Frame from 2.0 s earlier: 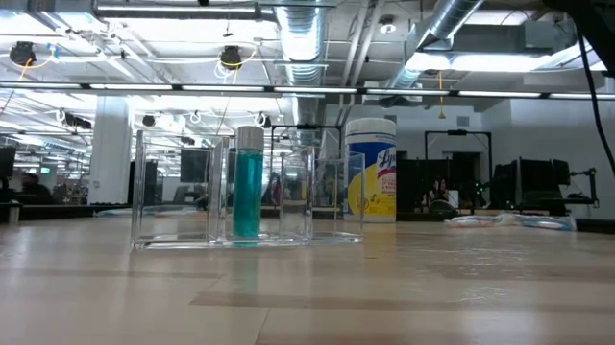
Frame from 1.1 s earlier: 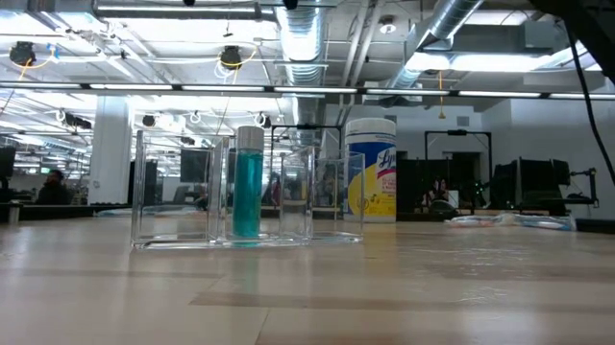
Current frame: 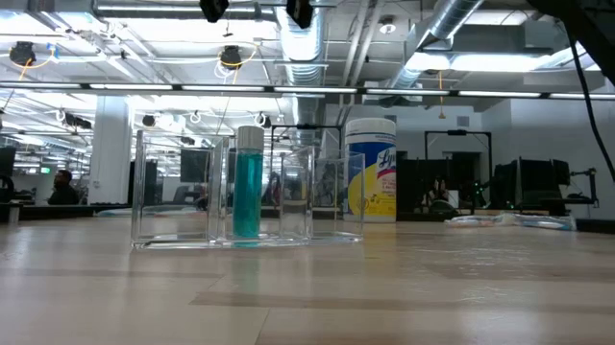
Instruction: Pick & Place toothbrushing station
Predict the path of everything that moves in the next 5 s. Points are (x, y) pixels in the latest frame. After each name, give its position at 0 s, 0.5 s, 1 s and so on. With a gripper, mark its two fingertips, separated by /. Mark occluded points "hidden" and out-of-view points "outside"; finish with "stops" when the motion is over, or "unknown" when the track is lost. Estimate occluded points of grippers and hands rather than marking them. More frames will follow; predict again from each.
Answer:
teal mouthwash bottle with label: hidden (269, 0) (271, 1) (269, 0) (270, 0) (270, 0) hidden hidden hidden (247, 54) (241, 74)
robot's left gripper: outside outside outside outside outside outside outside outside (234, 0)/outside (238, 53)/(234, 42) (234, 65)/(229, 55)
robot's right gripper: outside outside outside outside outside outside outside outside outside/(279, 0) outside outside

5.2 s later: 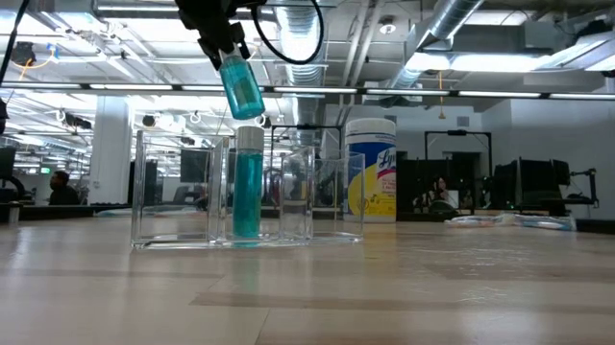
teal mouthwash bottle with label: (238, 81) (231, 90) (262, 101) (259, 98) (261, 98) (267, 112) (261, 132) (256, 152) (254, 162) (255, 166) (255, 169)
robot's left gripper: (233, 64)/(228, 53) (227, 71)/(221, 60) (257, 80)/(251, 71) (254, 74)/(244, 66) (256, 71)/(245, 64) (258, 96)/(246, 89) (254, 97)/(242, 90) (250, 126)/(238, 120) (253, 131)/(240, 125) (248, 140)/(236, 135) (254, 141)/(241, 135)

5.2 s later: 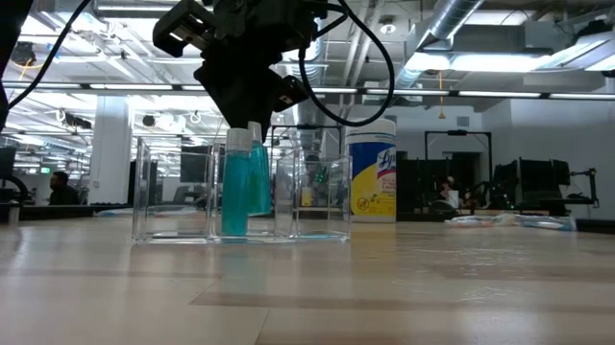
teal mouthwash bottle with label: (256, 171) (250, 179) (245, 187) stops
robot's left gripper: (255, 140)/(242, 135) (258, 139)/(244, 133) (260, 139)/(240, 131) (266, 143)/(238, 131) (320, 49)/(308, 34) (247, 2)/outside (244, 129)/(252, 127) (229, 170)/(236, 168) (222, 190)/(230, 187) (220, 201)/(227, 199) (217, 216)/(224, 213)

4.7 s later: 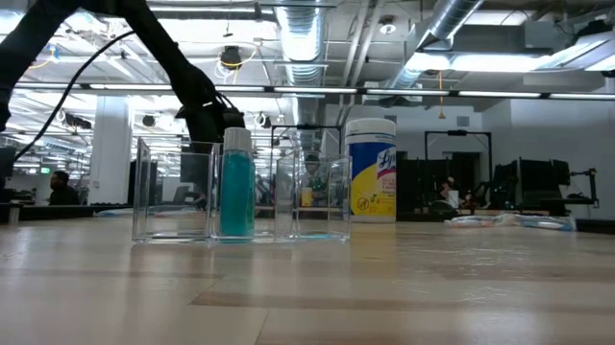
wrapped orange toothbrush: (184, 211) (184, 211) (184, 211) hidden hidden hidden hidden (187, 34) (181, 59) (169, 100) (170, 127)
robot's left gripper: (219, 207)/(226, 205) (217, 216)/(224, 213) (217, 222)/(219, 221) (241, 187)/(241, 186) (264, 24)/(264, 24) outside outside outside (188, 21)/(188, 21) (175, 66)/(175, 66) (173, 94)/(173, 94)

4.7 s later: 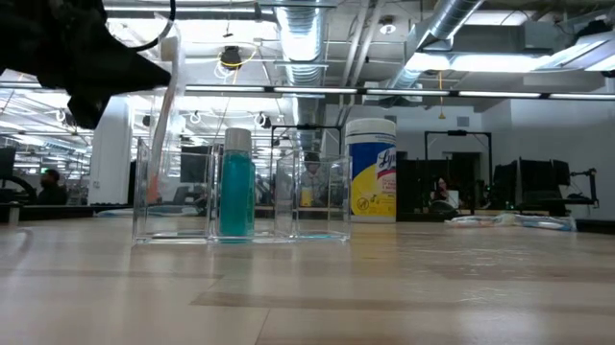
wrapped orange toothbrush: (167, 113) (172, 137) (184, 158) (189, 168) stops
robot's left gripper: (171, 78)/(171, 78) (176, 109)/(176, 109) (179, 102)/(176, 83) (187, 99)/(182, 51) (202, 48)/(207, 17) (210, 77)/(221, 55) (237, 88)/(248, 72) (241, 74)/(246, 57) (243, 66)/(246, 46) (245, 59)/(245, 37) (245, 57)/(245, 35)
robot's right gripper: outside outside outside outside outside outside outside (379, 34)/(391, 42) (400, 98)/(416, 102) (424, 136)/(442, 137) (450, 166)/(470, 169)

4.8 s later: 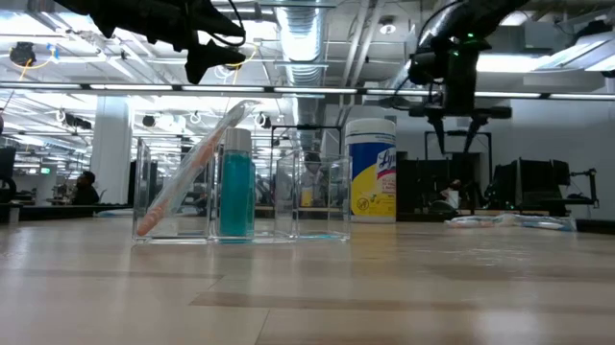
wrapped orange and white toothbrush: (477, 221) (477, 221) (477, 221) (477, 221) (477, 221) (479, 221) (471, 213) (449, 160) (396, 56) hidden hidden
robot's left gripper: (245, 58)/(245, 35) (245, 58)/(245, 35) (244, 59)/(244, 36) (243, 60)/(243, 37) (242, 57)/(242, 33) (242, 58)/(242, 33) (242, 58)/(242, 33) (243, 57)/(242, 33) (254, 38)/(253, 13) outside outside
robot's right gripper: (442, 154)/(461, 156) (462, 183)/(483, 186) (456, 205)/(476, 209) (458, 213)/(480, 216) (465, 218)/(487, 221) (475, 229)/(488, 231) (464, 224)/(465, 224) (445, 175)/(446, 176) (392, 47)/(393, 48) outside outside

